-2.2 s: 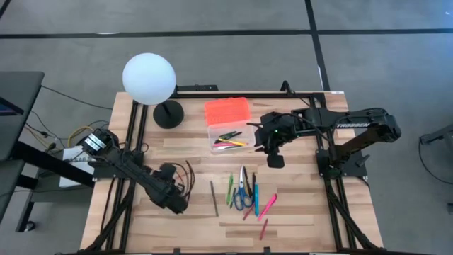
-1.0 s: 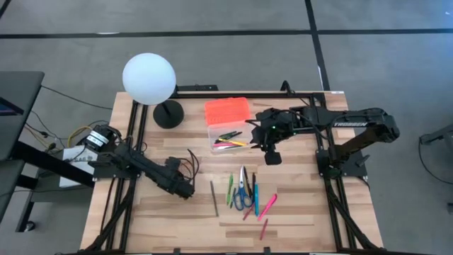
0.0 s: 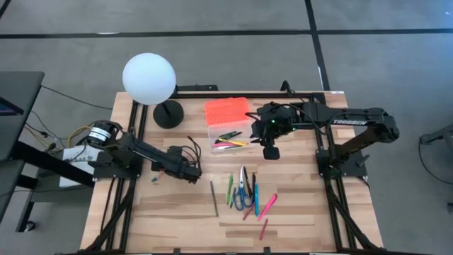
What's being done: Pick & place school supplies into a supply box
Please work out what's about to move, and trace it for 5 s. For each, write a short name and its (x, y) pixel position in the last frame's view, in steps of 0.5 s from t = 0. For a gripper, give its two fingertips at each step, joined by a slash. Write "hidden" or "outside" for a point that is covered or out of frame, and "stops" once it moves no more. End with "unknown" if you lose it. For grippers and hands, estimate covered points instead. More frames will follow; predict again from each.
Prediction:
pencil with blue eraser cap: (164, 171) (166, 173) (168, 176) (168, 181) hidden hidden hidden hidden hidden hidden hidden
robot's left gripper: (174, 163)/(180, 164) (177, 166)/(182, 169) (182, 171)/(185, 175) (187, 184)/(190, 188) (201, 204)/(204, 208) (183, 198)/(188, 200) (160, 190)/(167, 190) (162, 192)/(173, 191) (170, 189)/(178, 191) (174, 190)/(177, 192) (178, 189)/(179, 190)

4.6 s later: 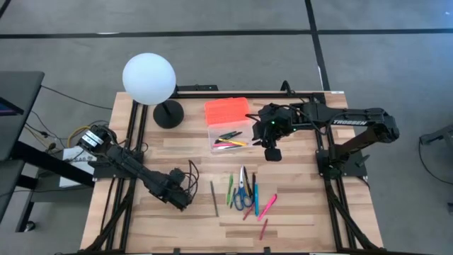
pencil with blue eraser cap: hidden hidden hidden hidden hidden hidden hidden hidden hidden (195, 183) (215, 153)
robot's left gripper: (174, 190)/(177, 192) (178, 189)/(179, 190) (179, 186)/(180, 190) (182, 189)/(183, 190) (181, 185)/(182, 187) (183, 186)/(184, 189) (183, 189)/(183, 191) (183, 190)/(184, 192) (184, 191)/(184, 191) (192, 183)/(192, 183) (213, 157)/(213, 157)
robot's right gripper: (253, 145)/(253, 141) (253, 148)/(253, 145) (254, 154)/(253, 150) (254, 156)/(254, 152) (258, 156)/(257, 152) stops

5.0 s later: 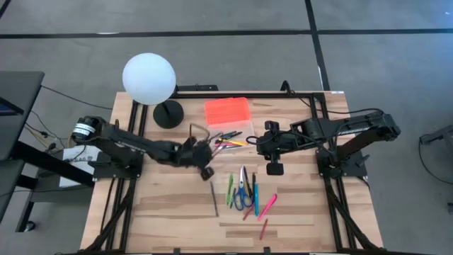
pencil with blue eraser cap: (215, 153) (222, 128) (226, 132) (231, 136) stops
pink highlighter: (268, 207) (268, 207) (268, 207) (268, 207) (268, 207) (268, 207) (268, 207) (267, 207) (268, 205) (273, 198) (280, 187)
robot's left gripper: (213, 157)/(213, 157) (222, 128)/(222, 129) (234, 130)/(234, 130) (232, 130)/(233, 134) (233, 132)/(234, 137) (219, 135)/(221, 141) (219, 139)/(221, 145) (216, 141)/(218, 147) (216, 141)/(218, 147) (207, 143)/(209, 149) (190, 154)/(193, 159)
robot's right gripper: (258, 154)/(258, 150) (258, 154)/(258, 150) (258, 152)/(258, 149) (262, 153)/(262, 149) (273, 170)/(272, 166) (272, 200)/(270, 196) (272, 203)/(270, 200) (269, 209)/(267, 206) (273, 203)/(271, 200) (280, 196)/(280, 196) (284, 186)/(284, 185)

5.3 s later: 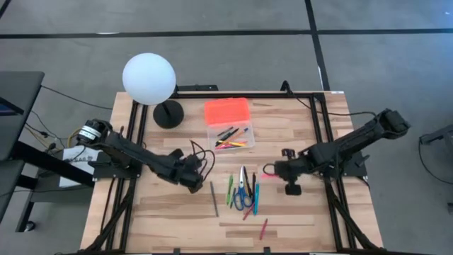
pink highlighter: (277, 176) (253, 143) (235, 137) (236, 137) stops
gray pen: (214, 198) (214, 198) (214, 198) (214, 198) (214, 198) (214, 198) (214, 198) (213, 198) (212, 197) (210, 195) (208, 186)
robot's left gripper: (192, 166)/(195, 171) (194, 168)/(197, 172) (194, 166)/(198, 171) (194, 168)/(198, 172) (194, 172)/(198, 175) (202, 185)/(207, 186) (211, 198)/(216, 198) (213, 201)/(219, 202) (209, 201)/(214, 202) (204, 199)/(205, 200) (193, 185)/(194, 186)
robot's right gripper: (279, 177)/(279, 176) (254, 145)/(254, 144) (239, 138)/(238, 137) (238, 135)/(237, 132) (242, 134)/(243, 129) (263, 132)/(264, 127) (285, 125)/(286, 120) (300, 122)/(301, 116) (305, 123)/(306, 117) stops

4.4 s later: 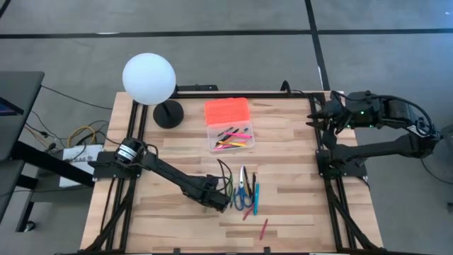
gray pen: (211, 197) (208, 188) (206, 179) (203, 170) (201, 165) (199, 160) (198, 158) (199, 158) (199, 163) (200, 168) (201, 175)
robot's left gripper: (204, 199)/(206, 200) (195, 189)/(195, 189) (195, 180)/(195, 180) (203, 167)/(203, 167) (202, 140)/(203, 140) (198, 150)/(199, 158) (200, 156)/(201, 163) (200, 157)/(201, 163) (201, 166)/(202, 169) (201, 173)/(202, 177) (203, 179)/(203, 180)
robot's right gripper: (306, 123)/(307, 118) (305, 124)/(306, 119) (300, 130)/(301, 125) (299, 129)/(300, 124) (297, 128)/(299, 123) (297, 128)/(299, 123) (298, 126)/(299, 121) (298, 126)/(299, 121) (296, 125)/(298, 121) (295, 125)/(296, 121) (292, 128)/(293, 123)

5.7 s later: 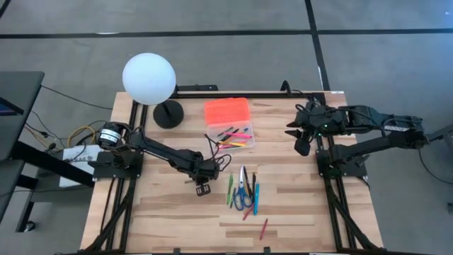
gray pen: (201, 179) (212, 181) (224, 168) (231, 145) hidden hidden (226, 137) stops
robot's left gripper: (204, 180)/(205, 182) (209, 180)/(209, 180) (232, 170)/(232, 170) (234, 136)/(234, 136) (232, 129)/(232, 130) (230, 132)/(231, 137) (229, 150)/(231, 155) (217, 160)/(220, 165) (206, 166)/(210, 171) (201, 169)/(204, 174) (197, 164)/(201, 169)
robot's right gripper: (285, 132)/(287, 127) (283, 132)/(284, 127) (283, 132)/(284, 127) (283, 132)/(284, 127) (283, 132)/(284, 127) (279, 138)/(281, 133) (265, 177)/(263, 171) (262, 195)/(259, 190) (259, 198)/(256, 195) (260, 198)/(257, 194) (269, 195)/(268, 194)

